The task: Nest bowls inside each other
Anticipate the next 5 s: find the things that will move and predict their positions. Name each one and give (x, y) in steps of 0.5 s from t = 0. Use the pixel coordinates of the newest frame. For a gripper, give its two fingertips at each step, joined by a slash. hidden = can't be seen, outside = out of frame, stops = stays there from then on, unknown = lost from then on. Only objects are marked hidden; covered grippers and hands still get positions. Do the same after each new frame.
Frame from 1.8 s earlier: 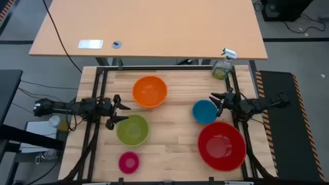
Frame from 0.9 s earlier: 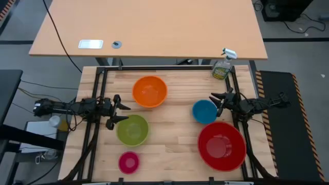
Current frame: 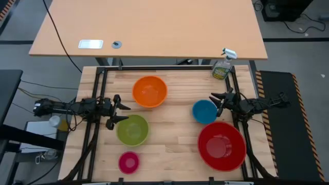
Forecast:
orange bowl: (150, 91) (150, 91) (150, 91) (150, 91) (150, 91) (150, 91) (150, 91) (150, 91) (150, 92) (152, 93) (160, 95)
robot's left gripper: (130, 110)/(129, 117) (130, 110)/(129, 117) (130, 110)/(129, 117) (130, 106)/(128, 113) (126, 100)/(124, 107) (122, 99)/(121, 107) (122, 100)/(121, 108) (128, 101)/(127, 109) stops
robot's right gripper: (210, 96)/(211, 93) (210, 96)/(211, 93) (210, 96)/(211, 93) (212, 91)/(215, 88) (214, 86)/(214, 83) (181, 84)/(183, 80) (164, 94)/(165, 90) (164, 85)/(169, 80) (163, 87)/(169, 82) (164, 87)/(166, 86) (172, 81)/(172, 81)

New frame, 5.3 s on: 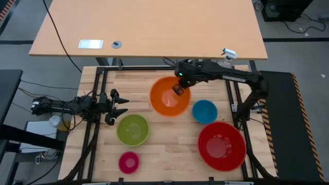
orange bowl: (170, 96) (199, 133) (213, 142) (222, 143) stops
robot's left gripper: (129, 101)/(128, 109) (129, 102)/(128, 109) (129, 103)/(128, 110) (129, 103)/(128, 110) (129, 103)/(128, 110) (129, 103)/(128, 110) (127, 107)/(125, 113) stops
robot's right gripper: (180, 85)/(181, 84) (203, 115)/(203, 114) (218, 124)/(218, 123) (228, 125)/(229, 125) (226, 131)/(230, 126) (215, 123)/(221, 117) (181, 121)/(185, 115) (152, 116)/(156, 111) (142, 120)/(146, 115) (143, 120)/(145, 116) (144, 120)/(144, 120)

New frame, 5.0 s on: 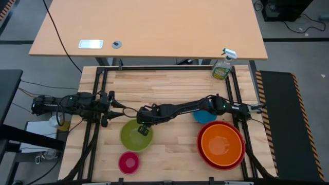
green bowl: (136, 136) (145, 130) (154, 124) (163, 118) (169, 114) (174, 118) (172, 120) (170, 120) (164, 121) stops
robot's right gripper: (144, 120)/(144, 120) (151, 114)/(151, 114) (159, 112)/(159, 112) (163, 112)/(163, 112) (168, 108)/(168, 107) (168, 122)/(170, 119) (166, 127)/(167, 124) (161, 127)/(163, 124) (161, 128)/(162, 125) (167, 117)/(169, 114) (169, 106)/(172, 100)

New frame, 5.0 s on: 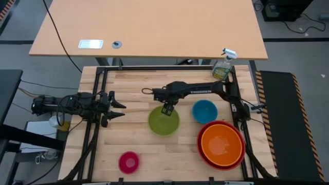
green bowl: (164, 121) (163, 124) (163, 127) (162, 131) (164, 130) (166, 129) (178, 136) (206, 139) (218, 141) stops
robot's right gripper: (169, 106)/(172, 100) (167, 111)/(171, 103) (169, 111)/(172, 104) (170, 115)/(173, 108) (169, 120)/(173, 114) (171, 118)/(171, 117) (182, 123)/(183, 122) (216, 121)/(216, 120) (227, 129)/(227, 128) (233, 135)/(237, 130) (209, 117)/(214, 114)

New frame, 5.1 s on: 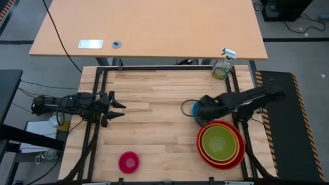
blue bowl: (205, 112) (205, 112) (205, 112) (200, 109) (192, 104) (199, 126) (223, 134) (219, 139) (220, 142) stops
robot's left gripper: (126, 108)/(125, 114) (126, 108)/(125, 114) (126, 108)/(125, 114) (126, 108)/(125, 114) (126, 108)/(125, 114) (126, 109)/(125, 114) (126, 108)/(125, 113) (126, 107)/(125, 113) (126, 107)/(125, 113) (126, 108)/(124, 114) (128, 127)/(125, 133)
robot's right gripper: (204, 116)/(209, 112) (194, 116)/(199, 113) (193, 119)/(198, 114) (196, 117)/(196, 117) (186, 115)/(186, 114) (196, 138)/(196, 137) (217, 145)/(217, 144) (215, 148)/(216, 147) (215, 158)/(221, 153) (187, 145)/(192, 141) (164, 141)/(166, 134)

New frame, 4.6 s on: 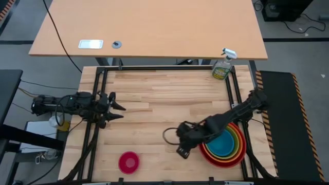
small pink bowl: (129, 162) (129, 162) (129, 162) (129, 162) (127, 162) (124, 162) (140, 147) (149, 138) (153, 134) (155, 134) (159, 135)
robot's left gripper: (126, 110)/(124, 116) (127, 133)/(124, 138) (127, 145)/(126, 151) (129, 147)/(128, 153) (129, 150)/(128, 157) (130, 152)/(130, 153) (145, 137)/(145, 137) (150, 128)/(150, 128) (152, 124)/(152, 125) (153, 124)/(153, 127) (152, 122)/(153, 130)
robot's right gripper: (180, 146)/(184, 141) (165, 141)/(167, 134) (167, 137)/(170, 131) (166, 140)/(168, 134) (165, 140)/(168, 134) (161, 146)/(162, 139) (157, 151)/(157, 144) (156, 134)/(159, 129) (157, 131)/(161, 127) (159, 128)/(160, 127) (163, 128)/(163, 127)

